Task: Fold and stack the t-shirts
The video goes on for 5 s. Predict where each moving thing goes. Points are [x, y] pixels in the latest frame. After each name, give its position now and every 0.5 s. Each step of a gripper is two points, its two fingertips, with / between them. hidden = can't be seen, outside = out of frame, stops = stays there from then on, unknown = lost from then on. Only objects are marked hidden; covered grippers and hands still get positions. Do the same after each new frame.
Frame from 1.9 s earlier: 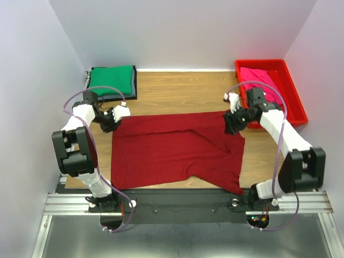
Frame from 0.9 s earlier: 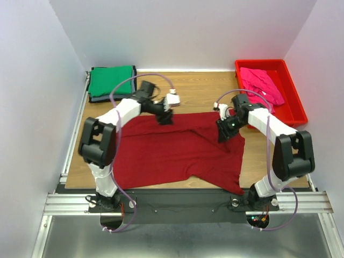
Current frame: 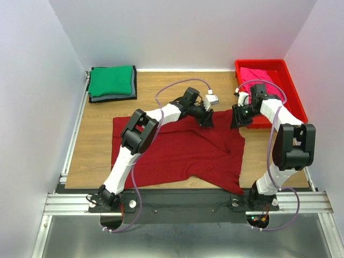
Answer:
dark red t-shirt: [178, 149] [178, 149] [178, 149] [178, 149] [178, 149] [178, 149] [178, 149] [174, 138] [175, 131] stops
left gripper: [206, 127]/[213, 126] [204, 130]/[211, 129] [208, 128]/[212, 127] [202, 131]/[205, 130] [193, 136]/[196, 135] [169, 130]/[175, 129] [126, 125]/[132, 124] [117, 113]/[121, 112] [115, 110]/[121, 110] [114, 128]/[122, 125] [114, 144]/[123, 140]
right gripper: [231, 127]/[238, 127] [232, 127]/[239, 127] [232, 127]/[239, 127] [228, 128]/[236, 127] [224, 129]/[232, 128] [220, 138]/[228, 136] [218, 128]/[225, 127] [213, 115]/[218, 114] [214, 112]/[220, 111] [220, 139]/[228, 136] [222, 156]/[230, 152]

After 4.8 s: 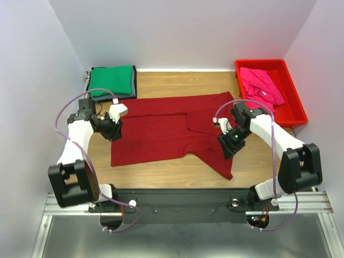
left gripper: [114, 141]/[122, 137] [114, 144]/[123, 140] [114, 144]/[123, 140] [115, 144]/[123, 140] [115, 144]/[123, 140] [115, 145]/[123, 141] [114, 148]/[122, 144] [113, 154]/[121, 149] [111, 162]/[119, 156] [110, 165]/[118, 159] [109, 166]/[117, 160]
right gripper: [225, 159]/[233, 155] [214, 155]/[221, 151] [206, 153]/[213, 150] [206, 151]/[211, 149] [201, 157]/[203, 156] [199, 171]/[204, 172] [216, 171]/[224, 174] [221, 156]/[230, 159] [224, 151]/[233, 154] [223, 159]/[233, 162] [222, 165]/[231, 167]

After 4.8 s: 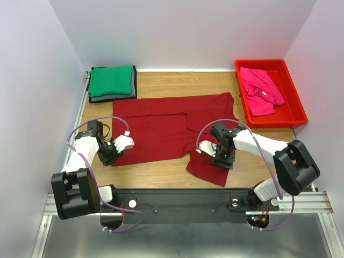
dark red t-shirt: [175, 132] [176, 133] [176, 133] [177, 133] [176, 126] [176, 120] stops
left gripper: [110, 165]/[118, 159] [107, 168]/[115, 163] [106, 166]/[109, 164] [106, 161]/[110, 160] [107, 140]/[111, 139] [112, 125]/[114, 124] [114, 123]/[117, 121] [113, 122]/[116, 121] [117, 123]/[121, 121] [121, 125]/[129, 121] [162, 140]/[173, 135]
right gripper: [221, 166]/[231, 169] [224, 163]/[230, 165] [226, 163]/[229, 164] [231, 163]/[234, 164] [233, 139]/[236, 140] [231, 119]/[234, 120] [226, 113]/[229, 114] [225, 111]/[228, 111] [226, 113]/[230, 112] [227, 117]/[233, 115] [228, 114]/[236, 113]

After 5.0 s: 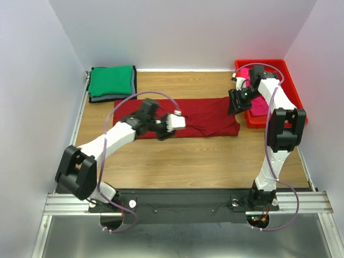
left gripper: [162, 140]/[173, 135] [204, 140]/[215, 139] [204, 142]/[216, 142] [204, 143]/[215, 143] [204, 143]/[210, 142] [201, 137]/[205, 136] [200, 133]/[203, 133] [200, 137]/[206, 136] [201, 139]/[207, 138] [202, 138]/[206, 137] [202, 135]/[207, 135]
right gripper: [228, 114]/[236, 113] [228, 112]/[236, 112] [230, 117]/[236, 117] [231, 119]/[235, 118] [231, 119]/[234, 119] [230, 114]/[232, 113] [227, 107]/[229, 107] stops

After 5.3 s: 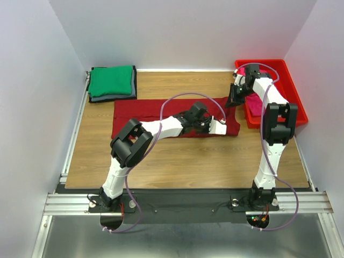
dark red t-shirt: [176, 118] [176, 118] [176, 118] [176, 118] [176, 118] [176, 118] [176, 118] [176, 118] [171, 128] [168, 135] [168, 135]
left gripper: [202, 134]/[208, 133] [201, 137]/[209, 137] [203, 135]/[207, 135] [198, 120]/[201, 120] [195, 109]/[198, 108] [192, 104]/[196, 103] [178, 97]/[188, 90] [128, 109]/[136, 100] [121, 130]/[126, 125] [117, 146]/[125, 139] [161, 123]/[168, 120]
right gripper: [226, 106]/[228, 106] [226, 107]/[228, 107] [226, 108]/[228, 108] [224, 108]/[227, 108] [222, 105]/[224, 105] [221, 103]/[224, 103] [220, 102]/[229, 105] [228, 116]/[234, 116] [231, 131]/[236, 130] [232, 136]/[239, 132] [220, 118]/[227, 117]

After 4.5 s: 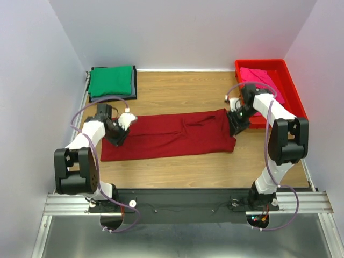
left gripper: [117, 146]/[125, 139] [161, 123]/[169, 120] [181, 114]/[188, 113] [182, 117]/[188, 116] [180, 119]/[184, 119] [176, 118]/[180, 119] [170, 116]/[177, 116] [158, 107]/[167, 105] [155, 109]/[164, 107] [152, 110]/[161, 108] [141, 115]/[150, 112]
right gripper: [232, 135]/[239, 132] [220, 118]/[227, 117] [215, 111]/[222, 111] [214, 111]/[222, 111] [214, 111]/[222, 111] [212, 109]/[220, 109] [209, 106]/[216, 106] [202, 111]/[208, 110] [203, 111]/[207, 110] [206, 113]/[208, 113] [209, 128]/[211, 126]

